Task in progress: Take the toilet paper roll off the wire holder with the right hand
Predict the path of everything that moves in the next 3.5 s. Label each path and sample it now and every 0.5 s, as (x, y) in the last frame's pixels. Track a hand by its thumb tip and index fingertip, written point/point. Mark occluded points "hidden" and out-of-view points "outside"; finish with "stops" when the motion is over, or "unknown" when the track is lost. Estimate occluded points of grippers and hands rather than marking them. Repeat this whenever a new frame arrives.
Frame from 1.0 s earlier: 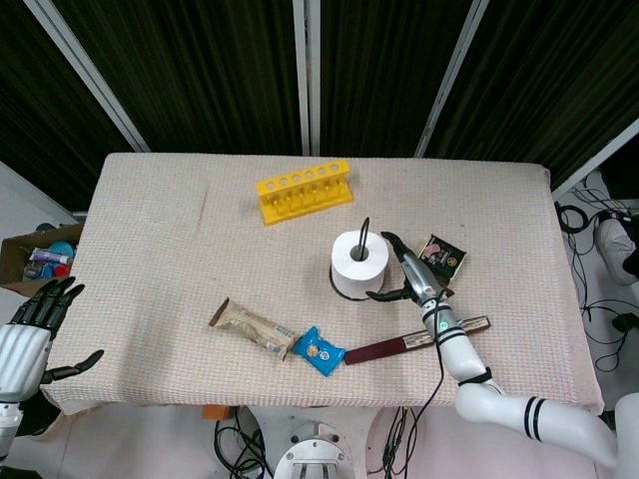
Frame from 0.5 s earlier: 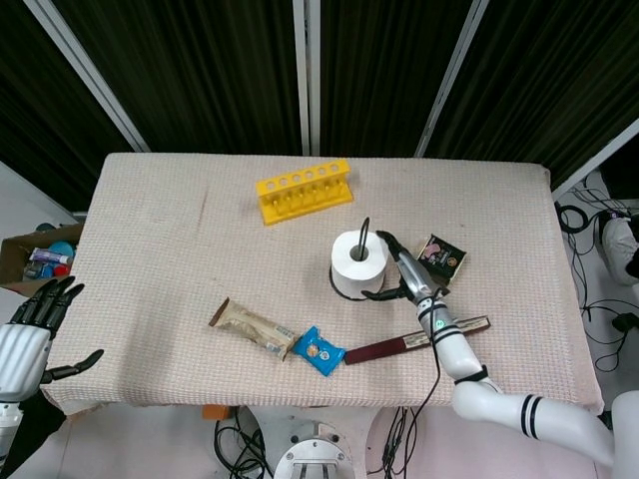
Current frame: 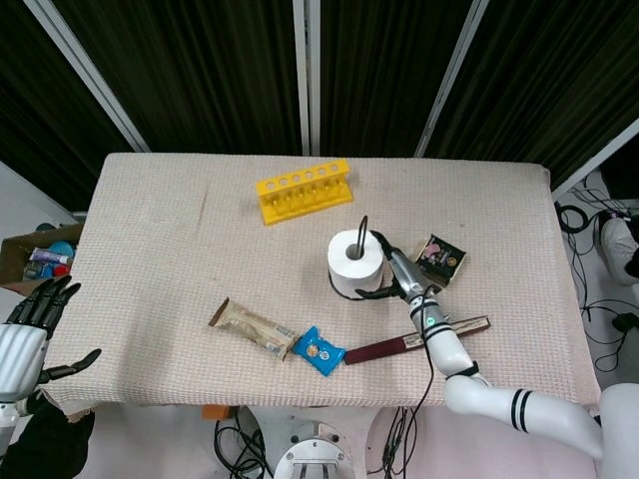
white toilet paper roll: (355, 263) (354, 256) (366, 225) (435, 207) (501, 218) (478, 211) (464, 215) (464, 218)
left robot hand: (100, 350)/(80, 284) (100, 350)/(80, 284) (103, 350)/(84, 284) (103, 350)/(84, 285) (114, 350)/(99, 285) stops
right robot hand: (355, 290)/(370, 231) (355, 276)/(370, 224) (369, 257)/(391, 192) (439, 253)/(477, 175) (495, 247)/(533, 196) (474, 231)/(505, 188) (465, 239)/(497, 190) (476, 251)/(517, 190)

